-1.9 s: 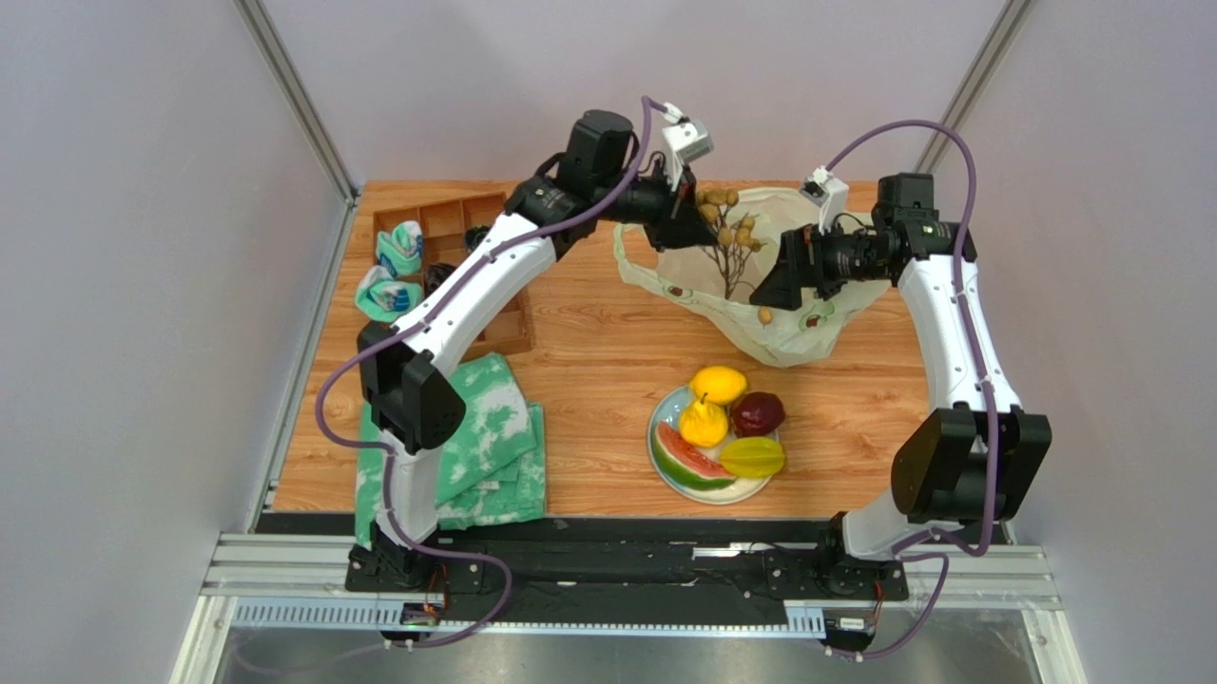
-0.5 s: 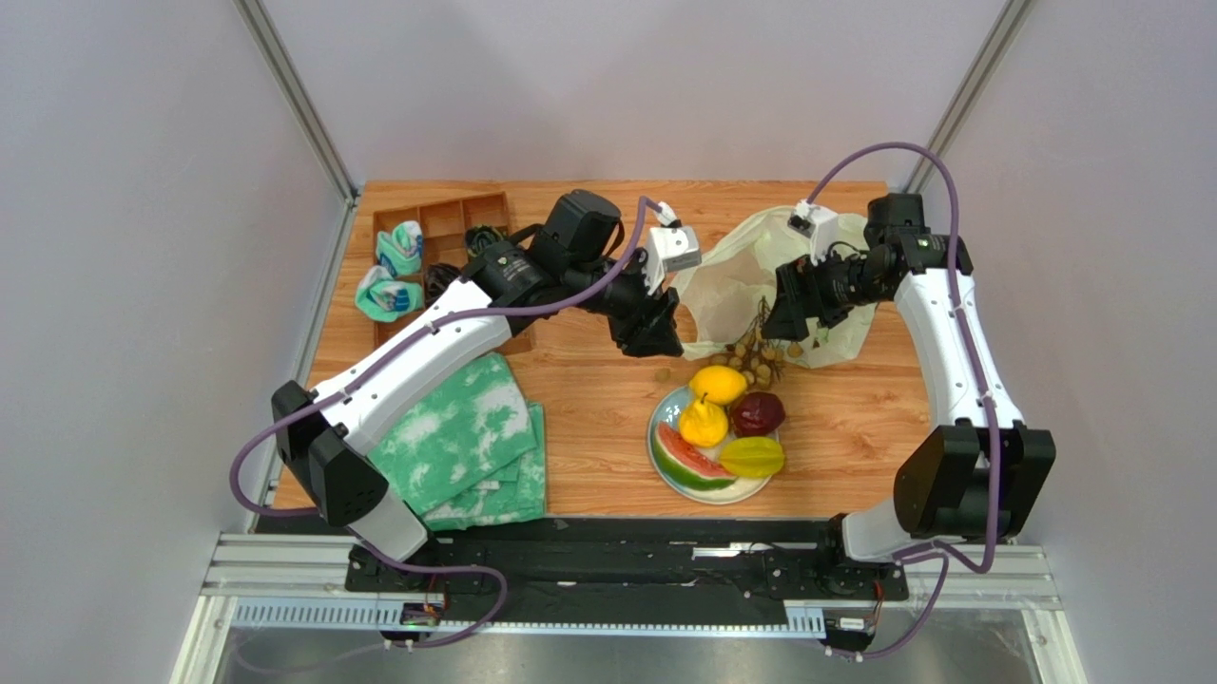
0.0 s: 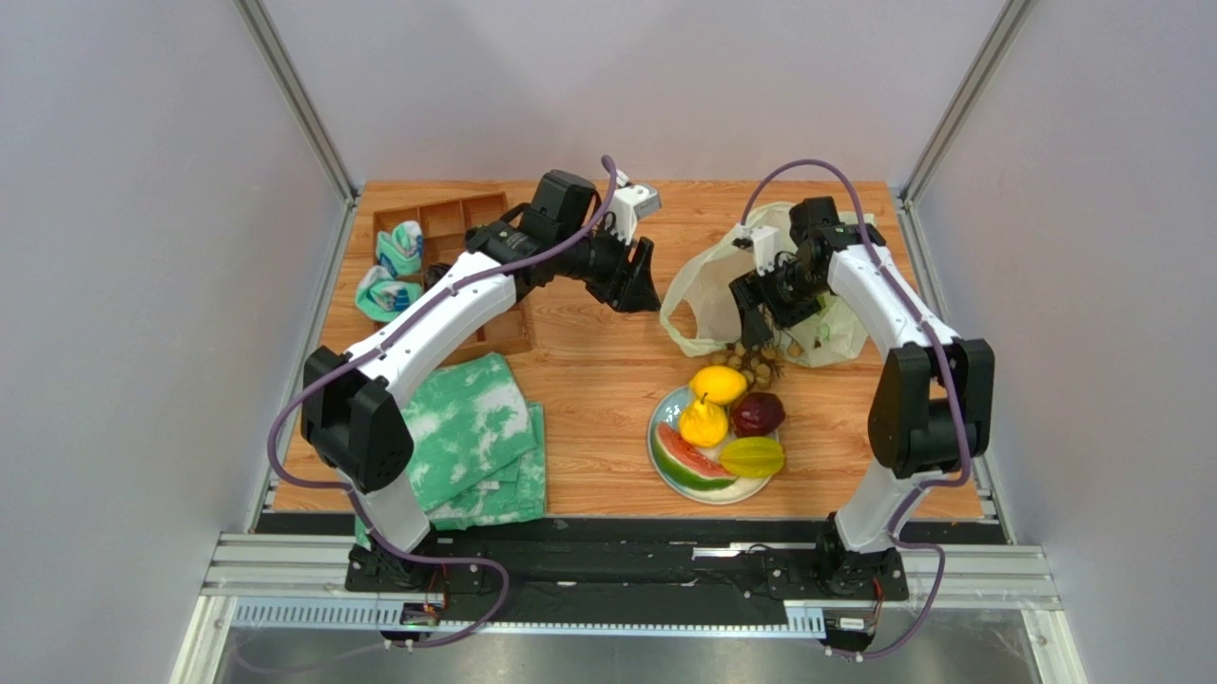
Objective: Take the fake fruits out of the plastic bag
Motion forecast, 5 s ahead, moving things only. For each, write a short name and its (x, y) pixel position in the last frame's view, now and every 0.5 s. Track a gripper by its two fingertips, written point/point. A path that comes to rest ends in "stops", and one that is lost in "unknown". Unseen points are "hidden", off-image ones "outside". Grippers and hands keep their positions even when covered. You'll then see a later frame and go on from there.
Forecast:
pale green plastic bag: (770, 289) (768, 289) (765, 278) (771, 255) (755, 277) (745, 296) (740, 291) (704, 282) (639, 298) (630, 319) (627, 322)
brown longan bunch: (749, 359) (751, 353) (749, 364) (738, 402) (723, 432) stops
green fake fruit: (814, 304) (804, 296) hidden hidden hidden hidden hidden hidden (673, 339) (671, 356) (669, 356)
robot's left gripper: (644, 294)/(661, 307) (628, 279)/(645, 294) (616, 259)/(634, 274) (618, 247)/(636, 262) (613, 246)/(634, 265) (610, 270)/(641, 283) (607, 276)/(637, 289) (573, 265)/(615, 276) (509, 250)/(556, 254) (503, 254)/(549, 269) (497, 269)/(538, 296)
robot's right gripper: (745, 344)/(776, 327) (760, 326)/(762, 325) (771, 311)/(772, 310) (741, 376)/(742, 375) (726, 418)/(749, 378) (727, 340)/(765, 300) (769, 303)/(800, 268) (703, 221)/(703, 221) (707, 294)/(707, 294) (713, 309)/(713, 308) (715, 310)/(715, 310)

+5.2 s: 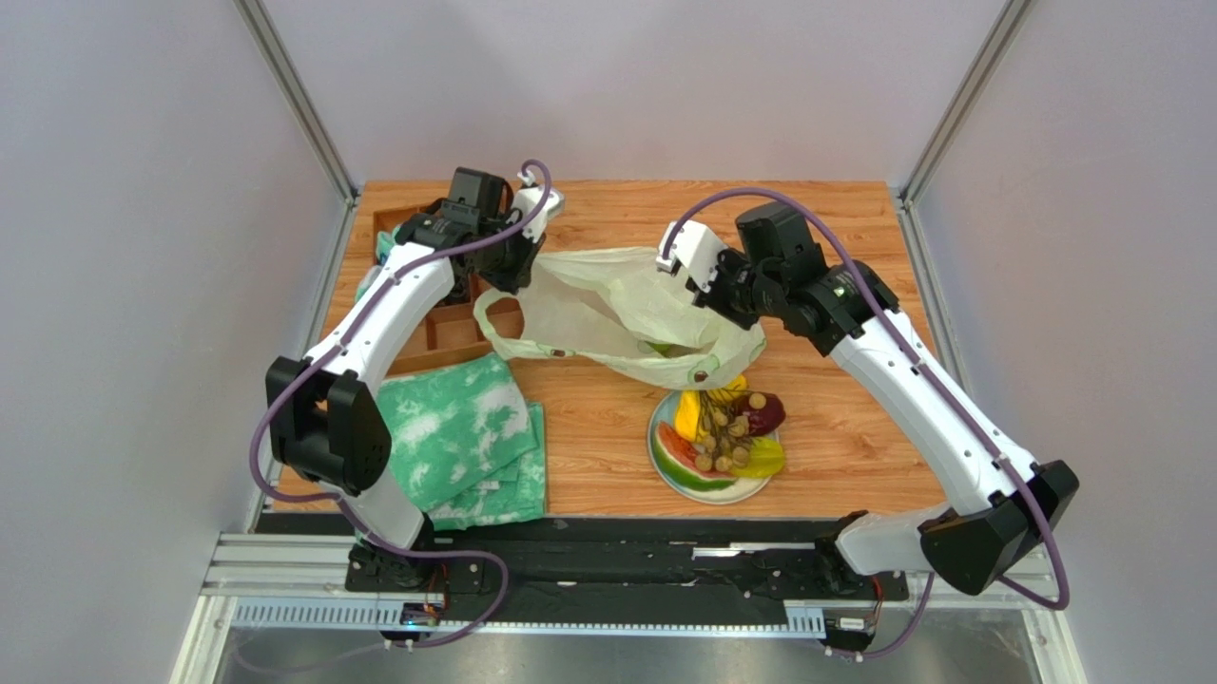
pale green plastic bag: (626, 315) (590, 212) (620, 296) (639, 334) (630, 338) (620, 342) (623, 329) (603, 341) (590, 349) (582, 371) (580, 378)
green fake fruit: (664, 352) (539, 231) (571, 310) (593, 347) (592, 347) (588, 350) (595, 346) (594, 346) (591, 360) (583, 378) (580, 384)
robot's left gripper: (528, 282)/(528, 282) (520, 177)/(520, 177) (549, 337)/(549, 337) (570, 293)/(570, 293) (567, 320)/(567, 320) (558, 312)/(558, 312) (571, 290)/(571, 290) (556, 336)/(556, 336) (556, 385)/(556, 385) (557, 411)/(557, 411) (556, 406)/(556, 406)
robot's right gripper: (715, 298)/(715, 297) (703, 180)/(703, 180) (715, 359)/(741, 309) (641, 349)/(643, 338) (609, 340)/(615, 334) (599, 353)/(617, 343) (624, 360)/(627, 358) (587, 354)/(619, 333) (569, 374)/(609, 349) (563, 387)/(602, 359) (577, 391)/(601, 373)

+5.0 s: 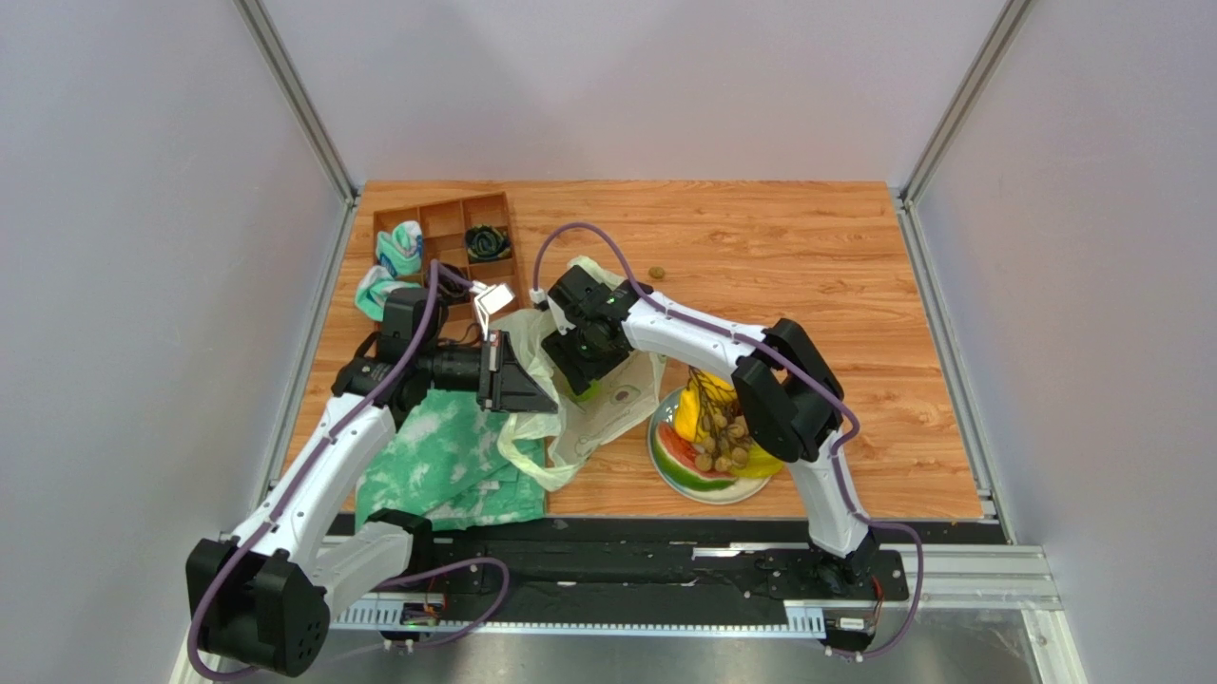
pale green plastic bag: (580, 378) (580, 374) (584, 376) (579, 382) (574, 385) (575, 388) (580, 366) (589, 358) stops
green fake fruit: (580, 384) (574, 380) (584, 387) (590, 391) (588, 390) (579, 381) (621, 393) (691, 379) (726, 345) (721, 370) (721, 383)
robot's left gripper: (556, 406)/(556, 406) (557, 397)/(557, 397) (559, 369)/(559, 369) (552, 399)/(552, 399) (546, 414)/(546, 414) (548, 407)/(548, 407) (551, 362)/(551, 362) (550, 350)/(550, 350) (542, 343)/(542, 343) (529, 335)/(529, 335) (529, 335)/(529, 335)
robot's right gripper: (578, 390)/(601, 373) (586, 381)/(590, 377) (601, 376)/(608, 366) (594, 411)/(617, 380) (584, 415)/(607, 384) (585, 403)/(601, 380) (637, 409)/(647, 379) (712, 404)/(722, 372) (744, 360)/(758, 337) (739, 389)/(748, 365) (738, 401)/(745, 377)

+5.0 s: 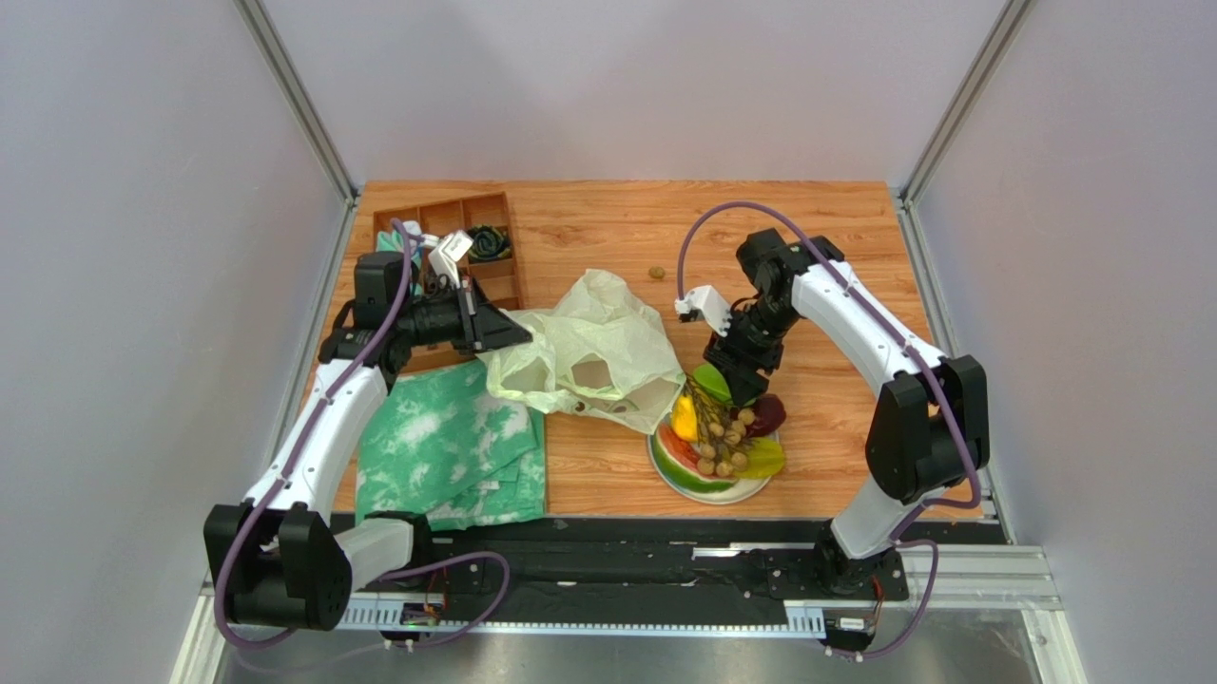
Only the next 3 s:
pale green plastic bag: (586, 353) (586, 353) (582, 340) (547, 268) (542, 253) (537, 275) (530, 251)
robot's left gripper: (529, 335)/(529, 335) (529, 335)/(529, 335) (524, 288)/(524, 288) (523, 201)/(523, 201) (524, 203)/(524, 203) (521, 206)/(527, 206) (481, 154)/(515, 164)
robot's right gripper: (738, 402)/(745, 378) (735, 416)/(747, 376) (732, 412)/(746, 373) (729, 413)/(748, 377) (729, 420)/(749, 384) (746, 380)/(772, 348) (823, 286)/(873, 274)

